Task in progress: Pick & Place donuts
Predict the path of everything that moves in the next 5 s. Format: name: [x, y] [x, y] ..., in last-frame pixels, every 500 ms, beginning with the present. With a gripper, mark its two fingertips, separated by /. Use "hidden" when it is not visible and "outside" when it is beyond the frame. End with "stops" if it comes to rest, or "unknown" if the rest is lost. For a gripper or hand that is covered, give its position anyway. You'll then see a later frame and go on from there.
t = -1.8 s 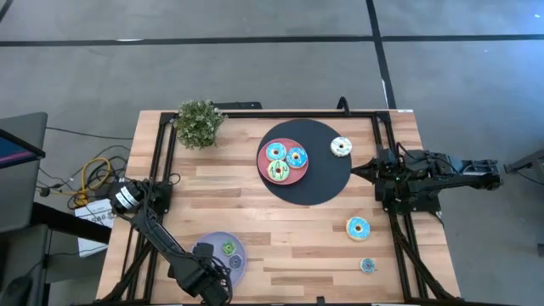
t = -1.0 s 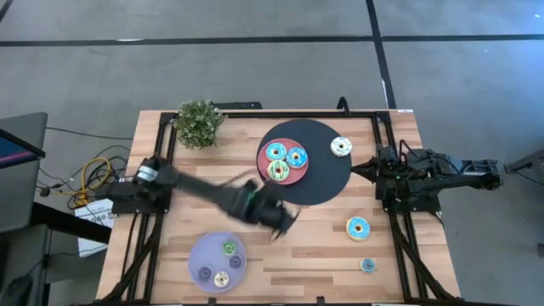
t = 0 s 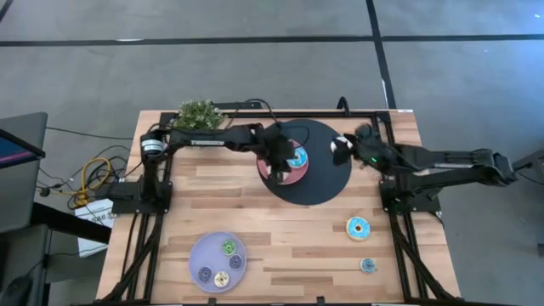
white sprinkled donut: [341, 146] [341, 146] [341, 146] [338, 147] [337, 148] [337, 148] [338, 147] [336, 143] [302, 143] [277, 149] [273, 153]
robot's left gripper: [292, 172]/[292, 172] [264, 155]/[264, 155] [253, 149]/[253, 149] [253, 150]/[253, 150] [255, 150]/[255, 150] [256, 152]/[256, 152] [256, 153]/[256, 153] [256, 154]/[256, 154] [258, 155]/[258, 155] [257, 157]/[257, 157] [253, 158]/[253, 158]
robot's right gripper: [334, 138]/[344, 134] [346, 146]/[356, 144] [345, 142]/[357, 140] [340, 147]/[352, 144] [340, 142]/[352, 139] [337, 151]/[348, 146] [337, 150]/[346, 147] [341, 144]/[346, 142] [303, 143]/[307, 141] [278, 151]/[282, 148] [273, 152]/[280, 147]

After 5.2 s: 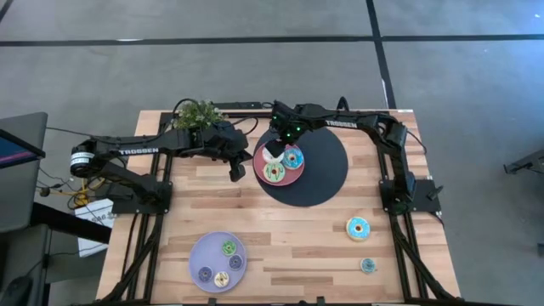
large blue frosted donut: [358, 228] [358, 228] [358, 228] [358, 228] [358, 228] [358, 228] [358, 228] [351, 221] [319, 191] [288, 171] [289, 167]
robot's left gripper: [253, 157]/[253, 157] [253, 154]/[253, 154] [261, 153]/[261, 153] [269, 171]/[269, 171] [266, 196]/[266, 196] [264, 200]/[264, 200] [264, 202]/[264, 202] [264, 205]/[264, 205] [264, 204]/[264, 204] [253, 202]/[253, 202] [246, 199]/[246, 199]
robot's right gripper: [274, 151]/[282, 144] [295, 147]/[303, 139] [341, 174]/[351, 169] [357, 199]/[367, 190] [360, 224]/[369, 218] [362, 227]/[373, 221] [359, 228]/[369, 223] [357, 226]/[362, 224] [317, 187]/[321, 184] [289, 170]/[292, 166] [290, 166]/[295, 161]

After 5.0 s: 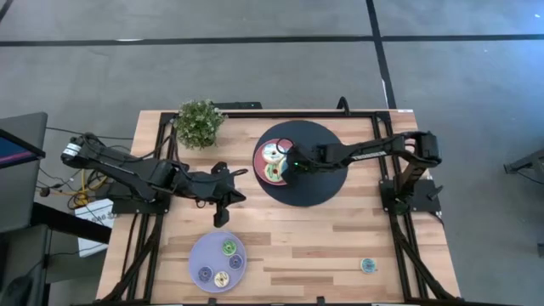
small teal donut: [368, 265] [368, 265] [368, 265] [368, 265] [368, 265] [368, 265] [368, 265] [368, 265] [368, 265] [367, 264] [360, 258]
robot's left gripper: [246, 199]/[246, 199] [246, 198]/[246, 198] [252, 192]/[252, 192] [232, 183]/[232, 183] [209, 181]/[209, 181] [209, 186]/[209, 186] stops
robot's right gripper: [290, 166]/[295, 161] [292, 167]/[300, 158] [304, 155]/[313, 147] [321, 167]/[330, 159] [330, 180]/[341, 174] [330, 184]/[341, 181] [333, 195]/[345, 190] [350, 230]/[362, 224] [359, 259]/[376, 250] [359, 271]/[375, 259] [362, 271]/[373, 262]

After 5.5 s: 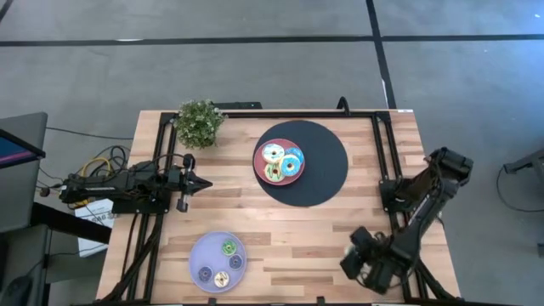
small teal donut: [353, 252] [292, 233] [241, 243] [212, 249] [215, 248] [212, 247] stops
robot's right gripper: [347, 258]/[355, 251] [278, 238]/[281, 230] [222, 256]/[224, 245] [208, 257]/[211, 248] [211, 253]/[216, 241] [212, 244]/[216, 232] [232, 242]/[231, 236] [274, 237]/[274, 236] [324, 216]/[324, 216] [330, 210]/[330, 210] [335, 195]/[335, 195]

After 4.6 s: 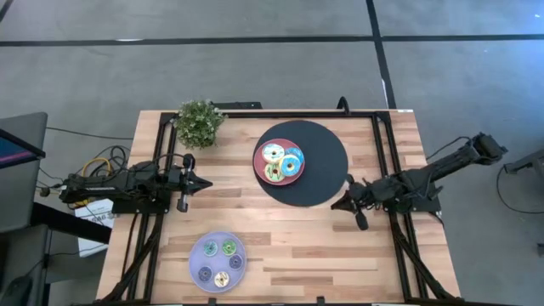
robot's right gripper: [330, 207]/[330, 207] [337, 193]/[337, 193] [342, 189]/[342, 189] [341, 184]/[341, 184] stops

